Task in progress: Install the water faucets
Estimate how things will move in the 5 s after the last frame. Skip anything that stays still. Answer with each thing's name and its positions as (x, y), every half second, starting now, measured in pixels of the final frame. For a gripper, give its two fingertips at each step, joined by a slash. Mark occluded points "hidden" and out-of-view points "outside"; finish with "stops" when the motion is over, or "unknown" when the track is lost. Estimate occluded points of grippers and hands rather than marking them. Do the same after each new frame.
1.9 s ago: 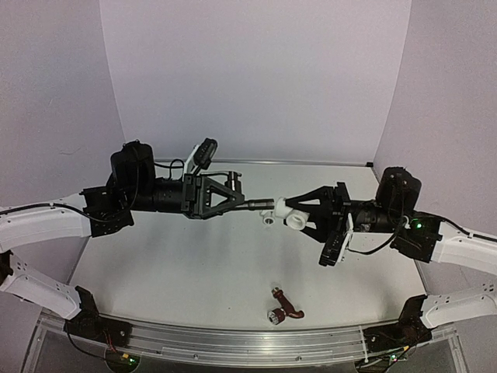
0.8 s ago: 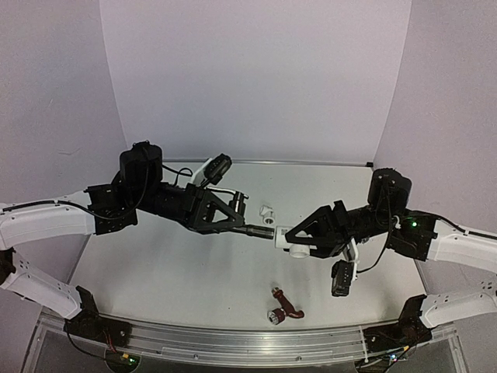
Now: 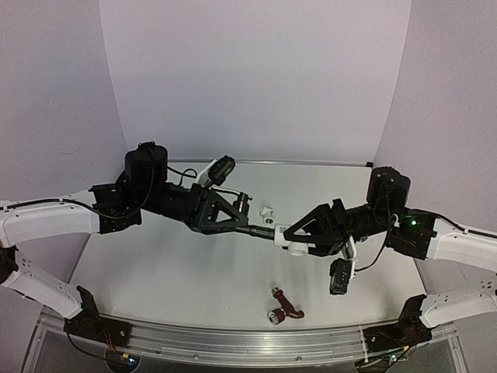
dark metal faucet with lever: (241, 221) (237, 214) (233, 206) (229, 200) (229, 200) (226, 198) (222, 193) (216, 182) (211, 177) (204, 177) (210, 183)
white plastic elbow fitting: (292, 238) (289, 230) (286, 223) (283, 216) (283, 216) (283, 211) (281, 199) (276, 178) (269, 171) (261, 177) (264, 184)
left gripper: (248, 221)/(244, 223) (244, 215)/(241, 217) (240, 208)/(237, 210) (237, 202)/(235, 204) (237, 202)/(235, 204) (235, 200)/(233, 202) (232, 198)/(233, 193) (226, 190)/(226, 180) (220, 184)/(218, 175) (216, 184)/(213, 176) (220, 185)/(217, 186)
right gripper: (283, 234)/(283, 246) (281, 224)/(279, 238) (279, 214)/(276, 231) (276, 204)/(273, 225) (275, 203)/(273, 225) (274, 197)/(273, 222) (273, 185)/(271, 212) (269, 167)/(266, 190) (262, 169)/(259, 173) (260, 165)/(256, 173) (269, 171)/(268, 193)

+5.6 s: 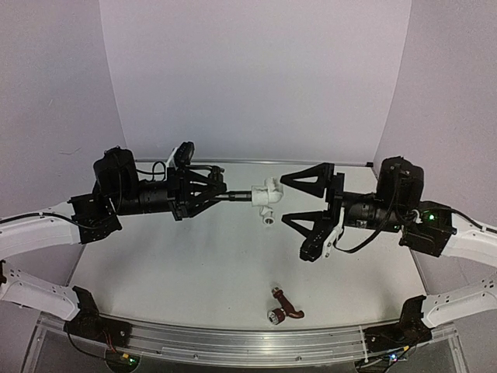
dark metal faucet with lever: (217, 190) (218, 190) (219, 188) (215, 187) (212, 181) (215, 179) (219, 177) (216, 184) (211, 194) (201, 198) (200, 200)
white plastic elbow fitting: (268, 193) (269, 194) (269, 195) (268, 194) (268, 190) (269, 188) (270, 186) (267, 198) (262, 213) (256, 220) (254, 219)
left gripper: (226, 186)/(222, 197) (226, 186)/(223, 198) (227, 185)/(223, 196) (225, 185)/(221, 194) (222, 183)/(220, 187) (225, 180)/(223, 184) (229, 177)/(227, 182) (225, 189)/(224, 185) (221, 204)/(222, 193) (211, 209)/(213, 195) (210, 209)/(210, 198)
right gripper: (280, 180)/(282, 218) (262, 185)/(268, 209) (257, 183)/(265, 205) (256, 181)/(260, 205) (256, 176)/(256, 202) (258, 174)/(258, 200) (260, 172)/(260, 196) (257, 186)/(257, 211) (256, 202)/(254, 227) (251, 207)/(247, 229) (250, 192)/(246, 212)

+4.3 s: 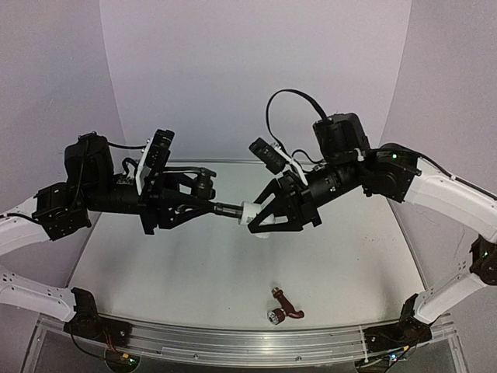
dark metal faucet with lever: (203, 197) (197, 200) (205, 200) (209, 186) (212, 177) (216, 177) (217, 178) (215, 179) (214, 177) (213, 179) (200, 177)
white plastic elbow fitting: (257, 218) (253, 222) (256, 213) (259, 195) (263, 186) (268, 186) (269, 188) (268, 186) (267, 186) (266, 186) (256, 182)
left gripper: (214, 207)/(215, 194) (207, 211)/(208, 197) (217, 207)/(214, 199) (219, 185)/(215, 190) (220, 173)/(216, 185) (223, 173)/(220, 186) (225, 175)/(221, 188) (224, 177)/(220, 188) (224, 179)/(219, 185) (223, 179)/(218, 185) (211, 179)/(209, 181)
right gripper: (252, 206)/(248, 228) (248, 211)/(244, 230) (252, 154)/(250, 175) (277, 152)/(275, 192) (282, 160)/(282, 198) (265, 178)/(267, 202) (261, 180)/(265, 199) (261, 176)/(262, 197) (260, 173)/(260, 197) (259, 173)/(259, 198) (250, 171)/(248, 192)

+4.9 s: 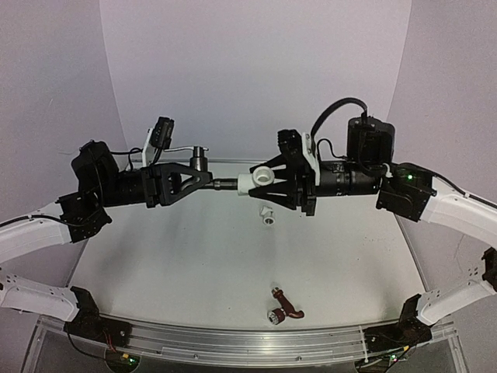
dark metal faucet with lever: (201, 176) (195, 185) (198, 179) (203, 177) (213, 183) (213, 183) (203, 182) (204, 185) (210, 187) (214, 185) (218, 185)
white plastic elbow fitting: (256, 181) (251, 189) (250, 179) (255, 175) (265, 184) (265, 189) (258, 192) (258, 196) (262, 199) (268, 198) (271, 198)
left gripper: (212, 177)/(210, 181) (204, 192)/(204, 183) (207, 181)/(206, 182) (213, 175)/(210, 184) (222, 180)/(219, 192) (223, 183)/(220, 190) (213, 187)/(212, 183) (214, 189)/(213, 186) (220, 188)/(218, 192) (224, 186)/(221, 190) (227, 185)/(224, 189)
right gripper: (250, 169)/(248, 193) (248, 181)/(244, 188) (261, 141)/(255, 151) (272, 131)/(271, 174) (266, 160)/(270, 200) (258, 175)/(261, 202) (254, 182)/(252, 205) (263, 162)/(259, 200) (276, 150)/(276, 204) (279, 167)/(279, 218) (274, 166)/(269, 211)

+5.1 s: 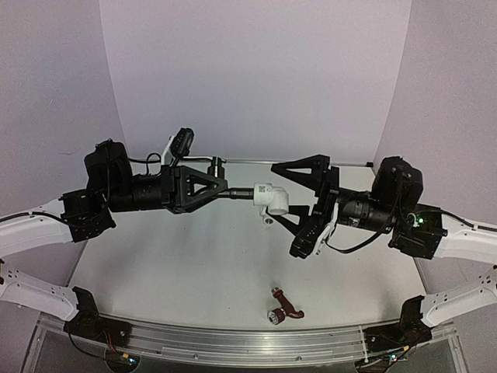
dark metal faucet with lever: (218, 186) (219, 187) (219, 187) (220, 194) (218, 199) (218, 202) (220, 203) (221, 194) (219, 184) (216, 179) (217, 179)
white plastic elbow fitting: (271, 198) (272, 194) (272, 191) (270, 203) (266, 213) (266, 219) (268, 224) (270, 213) (271, 198) (270, 190) (271, 190)
left gripper: (228, 185)/(224, 190) (229, 186)/(225, 191) (229, 187)/(226, 192) (229, 194)/(226, 199) (226, 200)/(223, 204) (227, 203)/(223, 206) (229, 205)/(225, 208) (229, 195)/(225, 199) (228, 184)/(225, 189) (227, 180)/(224, 184) (228, 180)/(225, 184)
right gripper: (272, 168)/(266, 211) (270, 163)/(264, 206) (267, 157)/(261, 201) (266, 147)/(260, 192) (268, 144)/(262, 187) (270, 149)/(265, 191) (272, 158)/(268, 199) (277, 164)/(274, 208) (276, 159)/(273, 209) (266, 168)/(265, 215) (260, 175)/(259, 210)

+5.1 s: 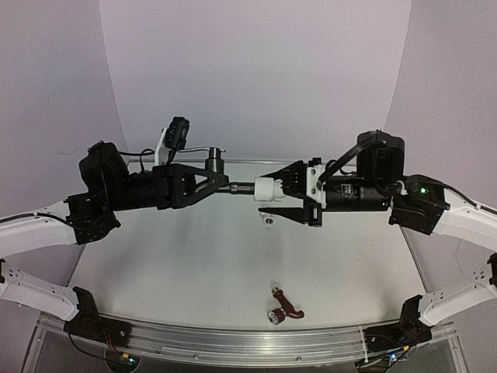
dark metal faucet with lever: (217, 179) (218, 183) (218, 188) (217, 194) (213, 198) (203, 200) (199, 196) (204, 196) (204, 196) (205, 191) (205, 190)
white plastic elbow fitting: (271, 190) (271, 192) (272, 197) (272, 201) (268, 204) (258, 205) (252, 210) (256, 212) (257, 212) (258, 206) (259, 201)
left gripper: (228, 180)/(225, 184) (228, 184)/(226, 185) (228, 191)/(228, 188) (228, 197)/(229, 192) (224, 202)/(226, 195) (213, 205)/(215, 195) (212, 196)/(211, 192) (217, 193)/(214, 197) (218, 193)/(215, 197) (219, 188)/(216, 193) (218, 186)/(215, 190)
right gripper: (259, 176)/(259, 209) (260, 182)/(259, 206) (260, 187)/(260, 210) (260, 191)/(260, 215) (259, 195)/(257, 219) (255, 198)/(247, 224) (254, 194)/(252, 233) (292, 142)/(288, 206) (276, 163)/(275, 216) (262, 166)/(260, 221) (257, 164)/(254, 221)

